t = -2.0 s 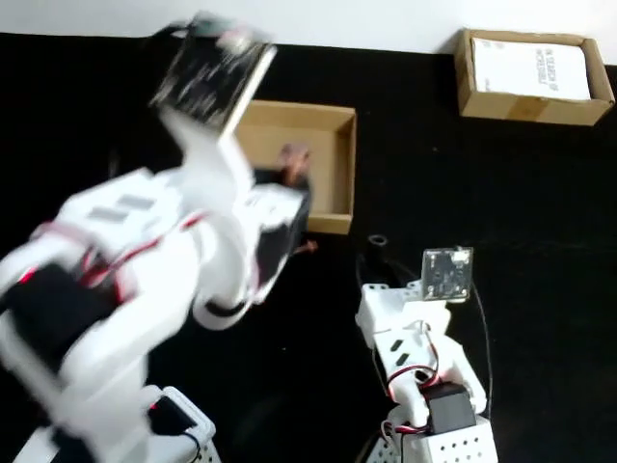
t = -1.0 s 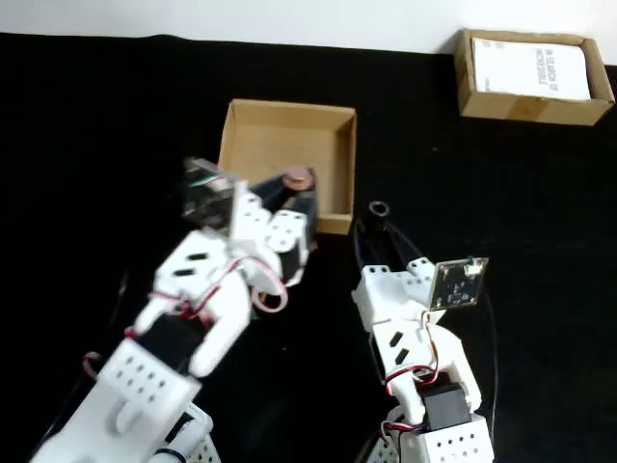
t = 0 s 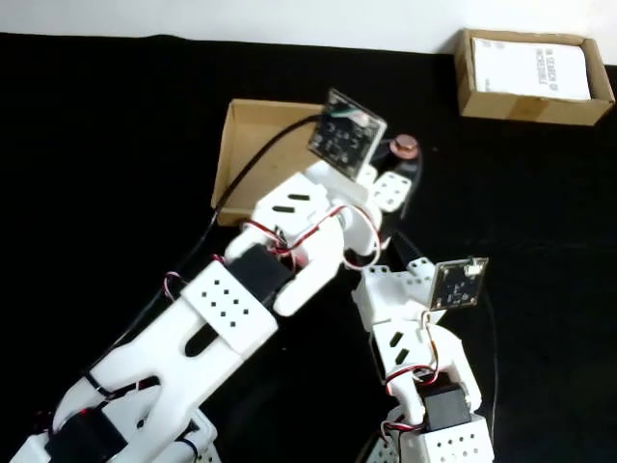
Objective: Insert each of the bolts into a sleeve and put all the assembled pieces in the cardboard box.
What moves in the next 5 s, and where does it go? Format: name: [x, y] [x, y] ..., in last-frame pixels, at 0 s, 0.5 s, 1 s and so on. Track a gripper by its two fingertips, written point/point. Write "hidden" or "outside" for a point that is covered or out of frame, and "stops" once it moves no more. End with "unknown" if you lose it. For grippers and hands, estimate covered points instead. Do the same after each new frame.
copper bolt: [397, 172] [403, 173] [398, 180] [393, 187] [386, 200] [379, 218] [377, 226] hidden hidden hidden hidden
left gripper: [394, 150]/[415, 155] [402, 150]/[421, 155] [396, 157]/[415, 163] [391, 165]/[409, 172] [378, 175]/[412, 192] [352, 196]/[405, 228] [306, 223]/[345, 250] [229, 242]/[254, 257] [152, 260]/[164, 264] [148, 268]/[161, 271] [145, 276]/[157, 278]
right gripper: [363, 223]/[388, 224] [363, 223]/[388, 224] [363, 223]/[388, 224] [363, 223]/[388, 224] [363, 223]/[388, 224] [363, 223]/[388, 225] [359, 212]/[382, 212] [348, 182]/[368, 178] [336, 152]/[354, 145] [312, 187]/[332, 175] [287, 222]/[310, 206]

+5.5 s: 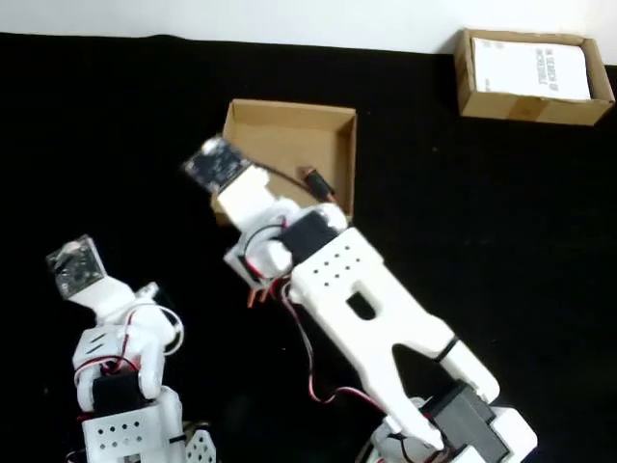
copper bolt: [274, 270] [274, 270] [274, 270] [274, 270] [287, 283] stops
copper bolt: [258, 275] [258, 275] [258, 275] [258, 277] [267, 285] stops
copper bolt: hidden hidden [286, 254] hidden [291, 271] stops
black sleeve: hidden hidden hidden hidden hidden hidden hidden [508, 263] [524, 282] [531, 300] [534, 293]
left gripper: [141, 284]/[154, 285] [102, 287]/[115, 288] [102, 286]/[115, 287] [102, 286]/[115, 287] [102, 286]/[115, 287] [123, 282]/[136, 284] [147, 269]/[160, 271] [179, 263]/[201, 268] [226, 265]/[259, 276] [257, 262]/[291, 276] [262, 263]/[294, 276]
right gripper: [262, 257]/[288, 236] [239, 260]/[263, 239] [234, 261]/[258, 237] [244, 257]/[257, 244] [252, 239]/[265, 228] [316, 152]/[335, 146] [391, 163]/[414, 161] [465, 234]/[490, 240] [509, 279]/[533, 290] [517, 294]/[540, 307] [521, 287]/[543, 300]

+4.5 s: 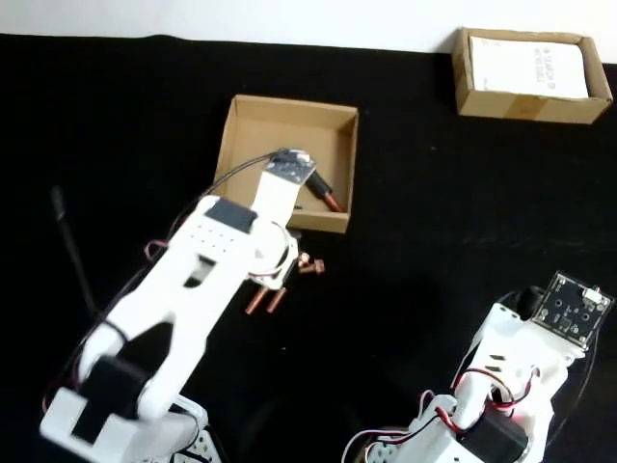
copper bolt: [287, 283] [287, 283] [274, 271] [265, 265] [268, 289] [272, 306] [272, 306] [272, 306] [272, 306] hidden [267, 272]
copper bolt: [267, 285] [267, 285] [266, 264] [265, 252] [248, 282] [230, 303] hidden [218, 301] stops
copper bolt: [291, 271] [291, 271] [289, 262] [288, 257] [287, 254] [287, 254] [287, 254] hidden hidden hidden [287, 254]
black sleeve: [531, 300] [534, 293] [533, 293] [530, 292] [528, 291] [527, 291] [525, 293] [524, 293] [524, 293] [532, 286] [534, 281]
left gripper: [257, 262]/[291, 276] [262, 263]/[294, 276] [266, 261]/[285, 269] [265, 253]/[279, 260] [253, 251]/[283, 267] [237, 268]/[275, 288] [248, 265]/[276, 293] [275, 266]/[289, 305] [282, 279]/[290, 312] [284, 275]/[288, 293] [284, 265]/[286, 277]
right gripper: [517, 294]/[540, 307] [521, 287]/[543, 300] [520, 287]/[542, 300] [517, 286]/[539, 299] [514, 286]/[536, 298] [514, 286]/[536, 298] [512, 288]/[534, 300] [511, 288]/[533, 300] [511, 288]/[533, 300] [519, 280]/[541, 292] [521, 274]/[544, 287]

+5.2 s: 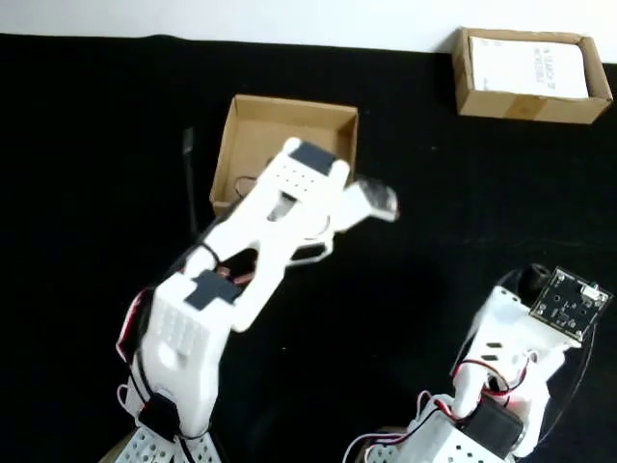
copper bolt: [267, 272] [290, 216] [294, 188] [299, 199] [339, 176] [352, 174] [363, 182] [385, 203] [381, 180] [377, 184] [378, 193]
black sleeve: [533, 280] [455, 256] [389, 238] [373, 244] [365, 239] [366, 225] [366, 223] hidden hidden hidden hidden
left gripper: [283, 260]/[286, 272] [295, 204]/[307, 213] [288, 176]/[308, 183] [290, 180]/[311, 188] [328, 151]/[349, 159] [337, 152]/[358, 158] [352, 159]/[373, 166] [381, 181]/[401, 191] [378, 156]/[399, 165] [375, 160]/[395, 169] [377, 171]/[396, 178]
right gripper: [520, 273]/[543, 287] [441, 255]/[466, 261] [375, 241]/[400, 241] [360, 246]/[385, 246] [352, 243]/[378, 241] [352, 229]/[377, 227] stops

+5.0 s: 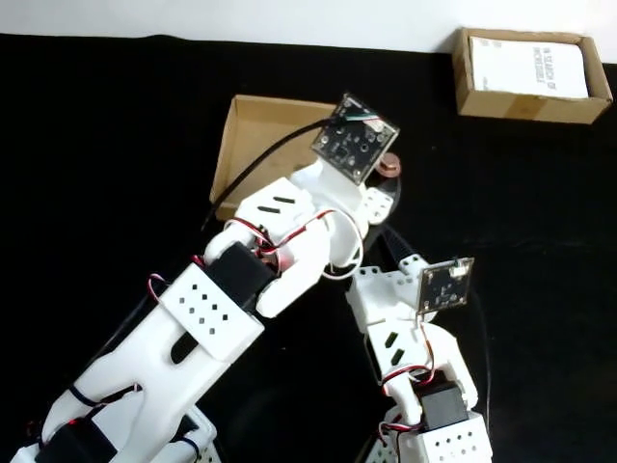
copper bolt: [378, 193] [369, 201] [366, 219] [367, 203] [356, 133] hidden hidden hidden hidden hidden hidden
black sleeve: hidden [365, 224] [366, 221] [368, 197] [356, 128] hidden hidden hidden hidden hidden hidden
left gripper: [377, 171]/[396, 178] [366, 180]/[385, 188] [319, 193]/[353, 217] [244, 220]/[255, 225] [160, 243]/[171, 244] [136, 280]/[150, 281] [137, 284]/[151, 285] stops
right gripper: [353, 228]/[378, 225] [352, 229]/[377, 226] [353, 226]/[378, 223] [353, 200]/[381, 197] [335, 135]/[359, 130] [303, 151]/[321, 141] [296, 185]/[314, 173] [286, 214]/[305, 200] [271, 235]/[291, 219] [260, 245]/[279, 229] [255, 239]/[272, 227]

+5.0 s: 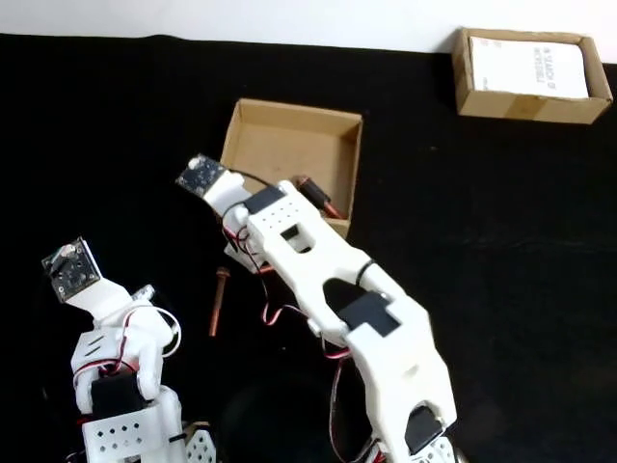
copper bolt: [289, 261] [289, 261] [289, 261] [289, 261] [289, 261] [289, 261] [289, 261] [289, 261] [289, 261] [289, 261] [290, 276]
black sleeve: hidden hidden hidden hidden [536, 298] [578, 321] [595, 328] [600, 325] [606, 320] stops
left gripper: [138, 286]/[151, 287] [138, 286]/[151, 287] [138, 286]/[151, 287] [145, 286]/[158, 287] [162, 292]/[175, 294] [188, 283]/[204, 289] [254, 246]/[270, 264] [289, 236]/[299, 266] [296, 238]/[304, 269] [301, 231]/[306, 269] [301, 242]/[304, 282]
right gripper: [255, 239]/[272, 227] [253, 231]/[268, 219] [271, 171]/[288, 160] [389, 223]/[413, 219] [521, 288]/[545, 305] [566, 309]/[586, 330] [585, 315]/[602, 337] [590, 312]/[607, 334] [598, 307]/[613, 329] stops

